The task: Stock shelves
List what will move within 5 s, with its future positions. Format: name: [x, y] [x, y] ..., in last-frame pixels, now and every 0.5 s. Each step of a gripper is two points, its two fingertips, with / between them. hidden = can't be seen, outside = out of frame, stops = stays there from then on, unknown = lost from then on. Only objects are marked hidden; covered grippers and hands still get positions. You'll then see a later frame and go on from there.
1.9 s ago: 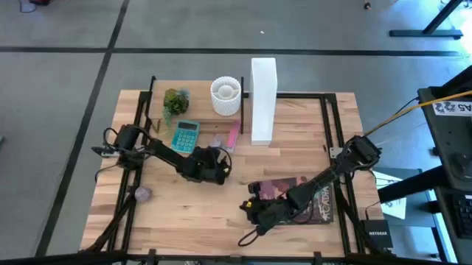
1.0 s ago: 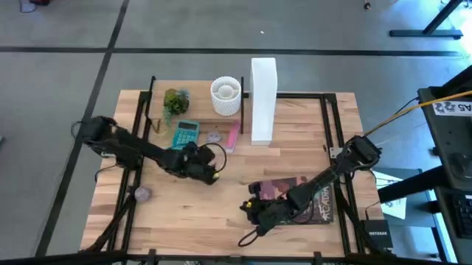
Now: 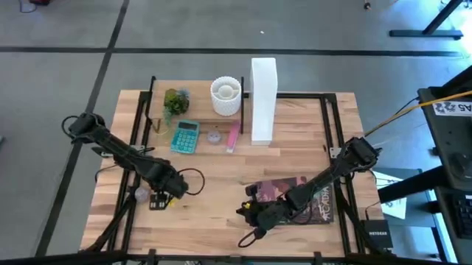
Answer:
left gripper: [150, 186]/[164, 195] [145, 188]/[158, 196] [141, 190]/[152, 197] [140, 191]/[150, 198] [143, 191]/[153, 198] [157, 195]/[169, 201] [156, 194]/[168, 200] [156, 196]/[168, 202] [159, 197]/[171, 202] [170, 186]/[182, 189] [189, 140]/[202, 138]
right gripper: [236, 211]/[238, 213] [235, 212]/[238, 214] [235, 213]/[237, 216] [235, 214]/[237, 216] [235, 214]/[237, 216] [233, 215]/[235, 217] [233, 215]/[235, 217] [233, 216]/[235, 218] [233, 216]/[235, 218] [234, 217]/[236, 220] [239, 226]/[242, 228]

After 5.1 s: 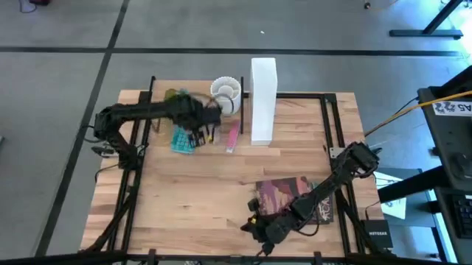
left gripper: [193, 130]/[206, 128] [192, 113]/[205, 110] [192, 112]/[205, 109] [190, 111]/[207, 108] [187, 116]/[207, 115] [184, 123]/[205, 125] [190, 187]/[202, 198] [209, 204]/[213, 218] [229, 206]/[232, 220] [237, 207]/[239, 221] [232, 216]/[234, 231]
right gripper: [240, 227]/[243, 230] [238, 223]/[240, 225] [238, 222]/[240, 225] [238, 222]/[240, 225] [238, 222]/[240, 225] [238, 222]/[240, 225] [250, 224]/[252, 227] [265, 225]/[268, 230] [271, 220]/[277, 231] [262, 213]/[265, 225] [265, 203]/[265, 217]

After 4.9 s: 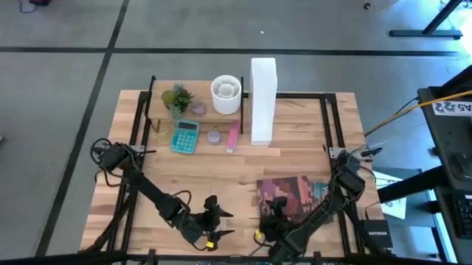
purple patterned notebook: [285, 197] [277, 199] [264, 213] [252, 218] [238, 212] [241, 211] [250, 180] [262, 141] [268, 117] [264, 115] [261, 113]
left gripper: [234, 216]/[235, 230] [226, 215]/[228, 231] [213, 211]/[216, 226] [207, 212]/[211, 227] [208, 215]/[211, 231] [214, 217]/[216, 234] [210, 217]/[213, 233] [204, 216]/[208, 231] stops
right gripper: [265, 202]/[265, 218] [261, 207]/[263, 214] [255, 218]/[258, 222] [257, 220]/[259, 224] [249, 210]/[249, 214] [253, 209]/[250, 214] [259, 182]/[257, 186] [266, 148]/[267, 151] [269, 127]/[271, 129] [265, 125]/[268, 126] [262, 123]/[265, 124]

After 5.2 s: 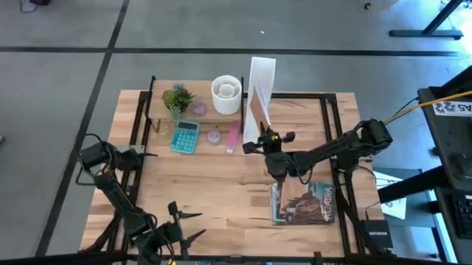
horse magazine: [307, 202] [307, 202] [307, 202] [307, 202] [307, 202] [307, 202] [307, 202] [307, 202] [307, 202] [301, 200] [298, 199]
left gripper: [203, 213]/[206, 229] [203, 213]/[207, 229] [203, 213]/[207, 228] [204, 213]/[208, 228] [205, 212]/[209, 227] [206, 212]/[209, 227] [206, 212]/[209, 227] [208, 211]/[211, 226] [213, 208]/[216, 223] stops
right gripper: [260, 122]/[264, 123] [263, 119]/[266, 120] [265, 115]/[268, 117] [260, 114]/[264, 115] [254, 117]/[263, 117] [253, 114]/[268, 115] [259, 149]/[262, 163] [280, 189]/[281, 204] [301, 206]/[300, 219] [295, 207]/[293, 218] [286, 206]/[285, 216]

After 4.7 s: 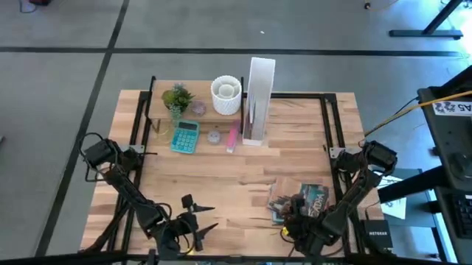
horse magazine: [298, 199] [297, 199] [293, 203] [292, 204] [292, 204] [296, 201] [295, 201] [283, 209] [277, 213] [275, 216] [273, 214]
red and pink magazine: [299, 202] [299, 202] [299, 203] [299, 204] [299, 204] [301, 200] [306, 195] stops
left gripper: [215, 208]/[218, 223] [215, 208]/[218, 224] [215, 208]/[218, 224] [216, 208]/[219, 223] [216, 207]/[219, 222] [216, 207]/[219, 222] [217, 207]/[220, 222] [223, 213]/[223, 228] [238, 215]/[235, 230] [257, 201]/[254, 214] [263, 200]/[260, 213]
right gripper: [286, 205]/[285, 216] [286, 207]/[285, 215] [283, 212]/[284, 220] [284, 217]/[285, 226] [286, 218]/[287, 227] [287, 214]/[288, 221] [286, 215]/[288, 219] [277, 226]/[280, 229] [275, 231]/[277, 233] stops

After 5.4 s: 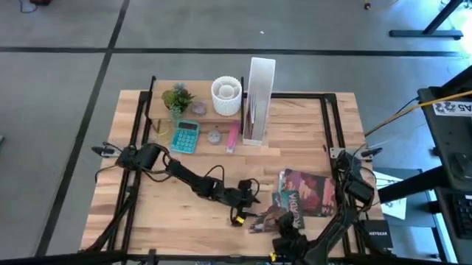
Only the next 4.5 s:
horse magazine: [274, 212] [268, 206] [257, 154] [257, 124] [259, 118] [255, 119] [254, 114] stops
left gripper: [261, 202]/[258, 216] [240, 197]/[240, 212] [220, 205]/[222, 220] [212, 207]/[215, 222] [212, 207]/[215, 222] stops
right gripper: [277, 226]/[279, 229] [268, 219]/[271, 222] [262, 168]/[264, 169] [262, 137]/[265, 137] [262, 125]/[265, 125] [255, 125]/[258, 125] [251, 122]/[256, 122] [252, 115]/[260, 115] [249, 142]/[257, 138] [260, 190]/[265, 181]

